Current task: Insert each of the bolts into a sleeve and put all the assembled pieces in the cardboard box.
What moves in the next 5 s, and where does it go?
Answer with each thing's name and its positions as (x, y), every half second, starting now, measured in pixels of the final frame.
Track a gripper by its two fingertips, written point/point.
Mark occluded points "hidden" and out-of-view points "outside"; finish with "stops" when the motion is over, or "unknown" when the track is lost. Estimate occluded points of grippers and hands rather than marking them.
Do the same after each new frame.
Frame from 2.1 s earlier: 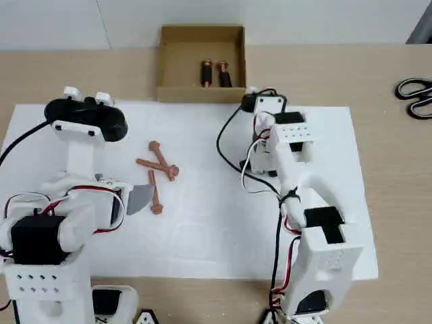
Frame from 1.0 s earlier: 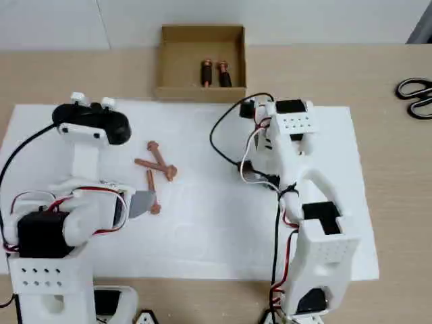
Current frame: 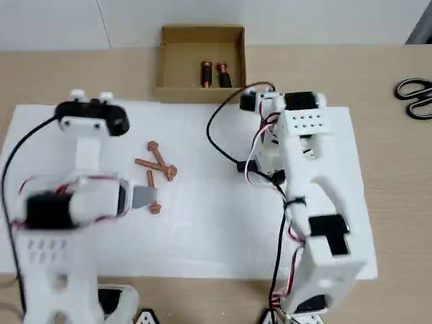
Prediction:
copper bolt: (157, 167) (157, 167) (157, 167) (157, 167) (157, 166) (160, 161) hidden hidden hidden (122, 161) (110, 144)
black sleeve: (277, 177) (279, 171) (280, 170) (280, 173) (281, 174) (281, 174) (281, 174) (279, 174) (275, 175) (271, 175) (278, 168)
left gripper: (110, 181)/(158, 190) (121, 172)/(155, 191) (132, 162)/(151, 190) (147, 155)/(151, 186) (159, 156)/(157, 178) (163, 157)/(161, 167) (156, 146)/(159, 152) (144, 144)/(150, 148) (134, 150)/(140, 154) (124, 155)/(130, 160) (109, 134)/(118, 137)

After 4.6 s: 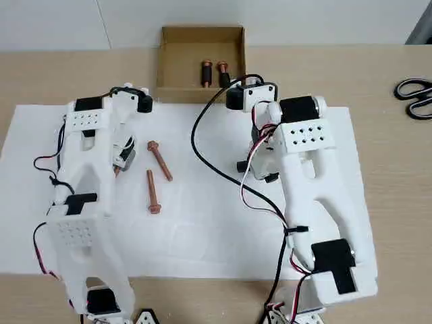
copper bolt: (122, 161) (107, 139) (139, 105) (187, 99) (224, 119) (238, 128) (241, 142) (243, 162) (242, 175) (248, 149) (235, 56)
black sleeve: (271, 176) (280, 166) (286, 167) (275, 174) (255, 179) (248, 182) (246, 185) (243, 184) (242, 185) (248, 158) (236, 60)
left gripper: (121, 157)/(128, 161) (106, 129)/(115, 131) (136, 100)/(148, 102) (182, 100)/(195, 103) (219, 119)/(232, 124) (232, 128)/(246, 133) (235, 142)/(248, 146) (234, 160)/(248, 164) (174, 145)/(214, 156) (82, 151)/(141, 156) (78, 165)/(138, 169)
right gripper: (263, 176)/(278, 171) (273, 170)/(289, 164) (276, 170)/(296, 166) (263, 175)/(284, 173) (244, 182)/(263, 178) (238, 186)/(258, 181) (236, 188)/(255, 183) (232, 186)/(252, 182) (230, 185)/(251, 182) (237, 158)/(257, 154) (226, 63)/(244, 59)

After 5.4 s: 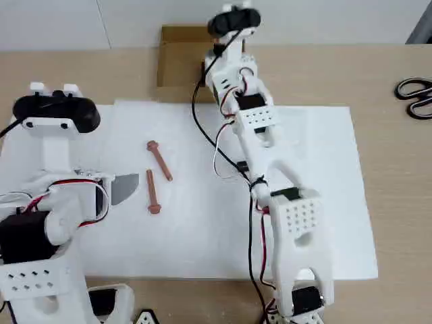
copper bolt: (218, 52) (218, 66) (218, 75) stops
black sleeve: (219, 53) (215, 70) (213, 80) stops
black sleeve: hidden hidden hidden (270, 152) (270, 152) (270, 152) (270, 151) (269, 151) (270, 154) (273, 156) (280, 160)
left gripper: (79, 170)/(139, 174) (79, 170)/(139, 174) (79, 170)/(139, 174) (80, 170)/(139, 175) (80, 169)/(139, 177) (80, 169)/(139, 177) (83, 173)/(140, 183) (85, 175)/(141, 186) stops
right gripper: (210, 56)/(226, 52) (214, 57)/(235, 52) (222, 53)/(248, 48) (249, 47)/(278, 43) (268, 59)/(298, 59) (262, 94)/(288, 103) (258, 122)/(279, 136) (259, 139)/(274, 156) (264, 143)/(276, 160) (268, 148)/(280, 159) (273, 153)/(288, 158)

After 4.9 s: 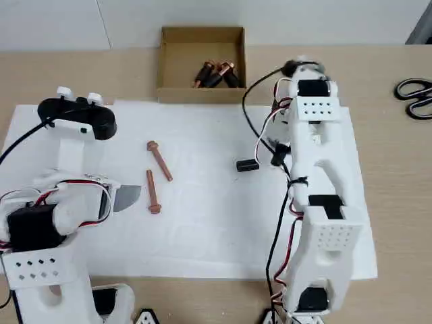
copper bolt: (159, 160) (159, 160) (159, 160) (159, 160) (158, 160) (157, 161) (156, 161) (156, 161) (156, 161) (154, 159) (151, 156)
black sleeve: (279, 155) (284, 171) (287, 173) (286, 169) (287, 159) (287, 150) stops
left gripper: (85, 175)/(141, 186) (85, 175)/(141, 186) (85, 175)/(141, 186) (93, 175)/(148, 183) (113, 175)/(164, 173) (134, 175)/(180, 164) (139, 169)/(182, 151) (141, 163)/(176, 144) (144, 161)/(165, 150) (145, 158)/(157, 151) (143, 153)/(153, 149)
right gripper: (272, 148)/(287, 155) (276, 166)/(292, 165) (277, 168)/(294, 167) (278, 164)/(294, 164) (279, 155)/(295, 154) (279, 146)/(296, 144) stops

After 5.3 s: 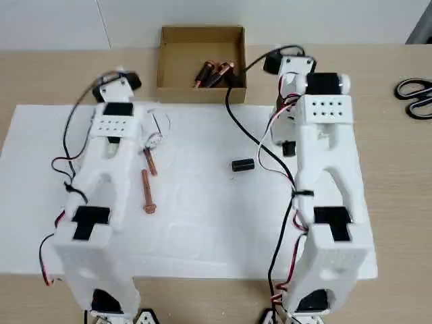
copper bolt: (149, 155) (151, 131) (154, 100) (185, 110) (210, 119) (220, 137) (230, 155) (242, 164) (256, 157) (271, 151) (243, 92)
black sleeve: (289, 147) hidden (260, 172) (248, 177) (238, 185) (237, 184) (236, 183) (241, 178) (256, 168) (271, 159) (243, 98)
left gripper: (142, 151)/(151, 147) (145, 124)/(156, 124) (148, 103)/(161, 104) (178, 112)/(192, 114) (203, 122)/(217, 125) (213, 139)/(226, 143) (222, 156)/(235, 160) (204, 164)/(223, 167) (145, 156)/(181, 159) (86, 148)/(138, 151) (89, 164)/(140, 166)
right gripper: (281, 144)/(297, 142) (273, 148)/(292, 146) (250, 176)/(269, 170) (238, 179)/(258, 175) (227, 186)/(247, 182) (226, 186)/(246, 181) (225, 186)/(245, 181) (230, 180)/(250, 176) (244, 168)/(265, 165) (259, 155)/(280, 155) (233, 98)/(251, 95)

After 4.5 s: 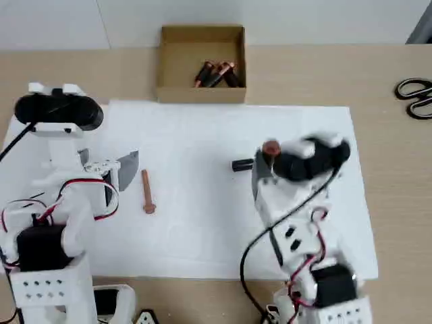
copper bolt: (271, 151) (243, 92) (226, 61) (226, 69) stops
black sleeve: (271, 159) (243, 98) (226, 62) hidden (225, 80) stops
black sleeve: (243, 165) (243, 165) (243, 165) (243, 165) (243, 165) (243, 165) hidden hidden hidden hidden (263, 171)
left gripper: (86, 148)/(138, 151) (89, 164)/(140, 166) (90, 173)/(141, 175) (90, 173)/(141, 175) (90, 175)/(141, 177) (90, 180)/(141, 182) stops
right gripper: (259, 155)/(280, 155) (233, 98)/(251, 95) (217, 64)/(236, 58) (222, 66)/(245, 60) (234, 67)/(260, 63) (240, 99)/(269, 93) (237, 147)/(261, 135) (236, 171)/(252, 153) (238, 174)/(250, 158) (248, 165)/(261, 156) (255, 169)/(270, 165)

